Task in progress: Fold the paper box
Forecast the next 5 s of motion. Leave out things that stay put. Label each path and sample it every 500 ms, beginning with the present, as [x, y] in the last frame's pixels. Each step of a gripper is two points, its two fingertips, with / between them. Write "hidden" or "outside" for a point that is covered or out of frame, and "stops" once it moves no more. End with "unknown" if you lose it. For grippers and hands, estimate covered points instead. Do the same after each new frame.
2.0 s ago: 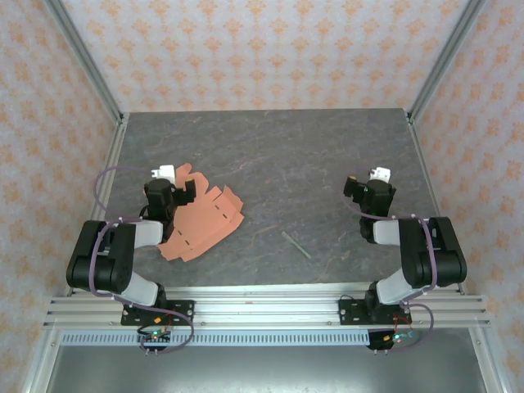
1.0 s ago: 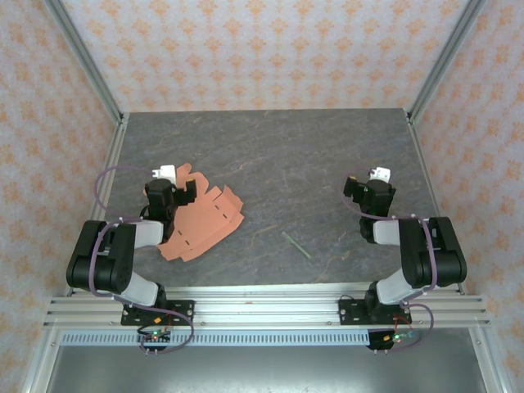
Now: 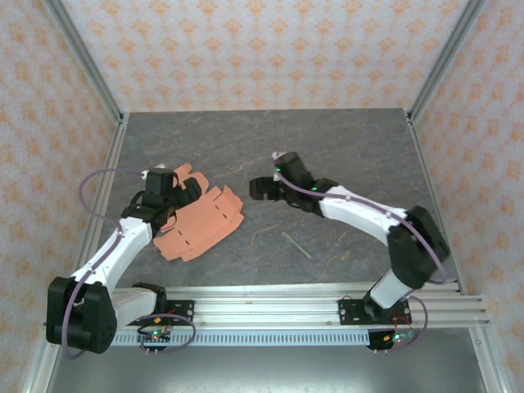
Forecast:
salmon paper box blank: [195, 213] [195, 213] [199, 208] [216, 188] [226, 188] [236, 189] [242, 190] [240, 188] [233, 179] [239, 169] [243, 165]
robot's left gripper: [167, 199]/[193, 186] [169, 205]/[195, 193] [169, 203]/[194, 190] [169, 163]/[193, 156] [229, 125]/[250, 144] [243, 142]/[251, 167] [258, 154]/[259, 166] [259, 161]/[259, 162] [235, 143]/[235, 143] [236, 133]/[236, 133] [238, 128]/[238, 128]
robot's right gripper: [254, 186]/[276, 184] [235, 203]/[246, 202] [233, 199]/[234, 199] [254, 158]/[254, 158] [269, 147]/[269, 147] [273, 157]/[273, 157] [277, 159]/[277, 159] [277, 160]/[278, 158] [297, 151]/[312, 132] [288, 154]/[295, 144] [288, 148]/[289, 146]

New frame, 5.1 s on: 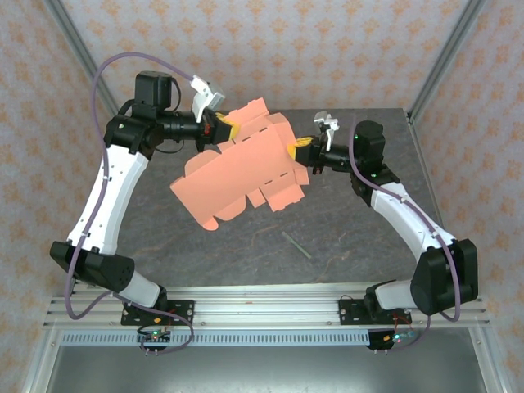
salmon paper box blank: [243, 165] [250, 167] [259, 173] [263, 174] [262, 174] [261, 177] [262, 183] [263, 189] [264, 194] [265, 197] [265, 198]
robot's left gripper: [238, 128]/[238, 128] [236, 127]/[238, 130] [206, 129]/[219, 133] [200, 155]/[217, 163] [209, 168]/[224, 172] [215, 177]/[227, 177] [223, 181]/[231, 181] [216, 189]/[229, 188] [208, 174]/[227, 179] [229, 155]/[240, 171] [243, 166]/[244, 168]
robot's right gripper: [288, 148]/[288, 147] [291, 153]/[291, 153] [295, 156]/[295, 156] [296, 157]/[296, 157] [294, 154]/[294, 154] [293, 154]/[293, 154] [294, 157]/[294, 157] [291, 161]/[291, 161] [282, 166]/[282, 166] stops

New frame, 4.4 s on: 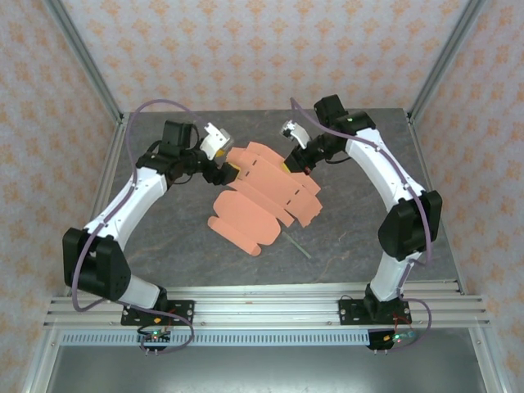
robot's left gripper: [225, 153]/[239, 170] [243, 164]/[245, 168] [242, 168]/[242, 169] [241, 163]/[241, 164] [239, 162]/[239, 162] [240, 162]/[240, 162] [239, 161]/[239, 162] [233, 157]/[237, 159] [205, 153]/[216, 155] [244, 185]/[252, 183] [264, 183]/[268, 182]
robot's right gripper: [283, 168]/[283, 168] [285, 168]/[285, 168] [286, 166]/[286, 166] [284, 162]/[284, 162] [281, 160]/[281, 160] [281, 160]/[281, 160] [280, 160]/[280, 160] [284, 165]/[284, 165] [289, 161]/[289, 161] [293, 161]/[293, 161] [293, 163]/[293, 163]

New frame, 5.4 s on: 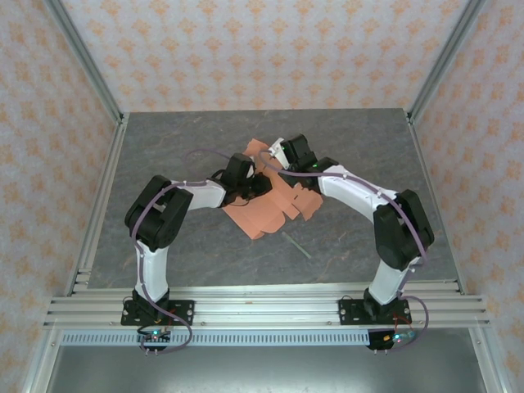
salmon paper box blank: [269, 191] [266, 193] [265, 194] [262, 195] [260, 194] [260, 193] [258, 194] [257, 195] [257, 194] [260, 192] [268, 188]
robot's left gripper: [268, 187]/[271, 186] [269, 187]/[270, 186] [267, 186]/[269, 185] [263, 187]/[266, 185] [257, 190]/[263, 185] [258, 192]/[259, 191] [263, 189]/[263, 189] [263, 189]/[263, 189] [260, 192]/[263, 189] [249, 191]/[257, 186] [223, 179]/[233, 175]
robot's right gripper: [292, 165]/[292, 165] [288, 167]/[288, 167] [278, 170]/[278, 170] [278, 169]/[278, 169] [280, 169]/[280, 169] [280, 169]/[280, 169] [270, 172]/[270, 172] [270, 172]/[270, 172] [276, 166]/[276, 166] [277, 163]/[277, 163] [282, 160]/[282, 160]

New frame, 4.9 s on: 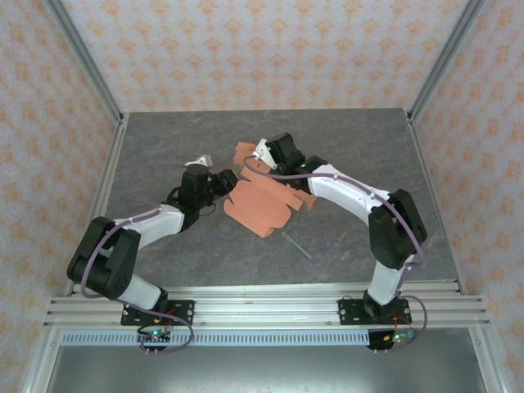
salmon paper box blank: [265, 189] [278, 185] [278, 192] [276, 191] [275, 189] [275, 187] [274, 186] [274, 187] [274, 186] [272, 188] [269, 193]
robot's left gripper: [225, 181]/[234, 175] [229, 176]/[241, 177] [236, 174]/[248, 179] [238, 172]/[250, 178] [242, 172]/[254, 178] [252, 177]/[260, 182] [256, 179]/[263, 184] [260, 180]/[268, 185] [260, 179]/[269, 184] [244, 170]/[255, 177] [241, 150]/[252, 157]

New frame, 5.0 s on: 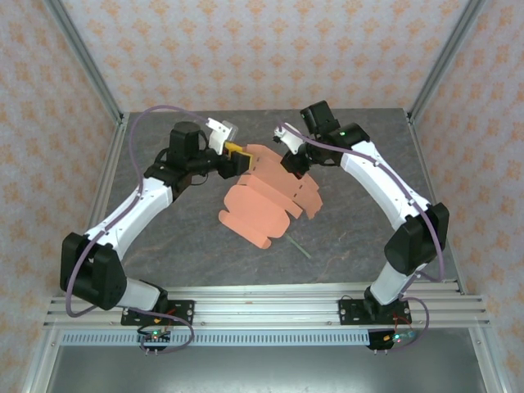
salmon paper box blank: [269, 193] [269, 193] [270, 192] [271, 190] [271, 188] [266, 187] [261, 187] [264, 184] [268, 181] [271, 178] [272, 176]
robot's left gripper: [241, 150]/[252, 157] [244, 148]/[254, 154] [257, 154]/[263, 160] [262, 156]/[268, 163] [224, 164]/[238, 168] [206, 196]/[221, 195] [209, 205]/[223, 203] [208, 206]/[222, 203] [209, 199]/[223, 196] [200, 176]/[215, 172] [212, 147]/[225, 147]
robot's right gripper: [283, 164]/[283, 164] [283, 165]/[283, 165] [282, 164]/[282, 164] [283, 163]/[283, 163] [285, 159]/[285, 159] [274, 154]/[274, 154] [270, 156]/[270, 156] [270, 151]/[270, 151] [268, 150]/[268, 150] [275, 149]/[275, 149] [275, 148]/[275, 148]

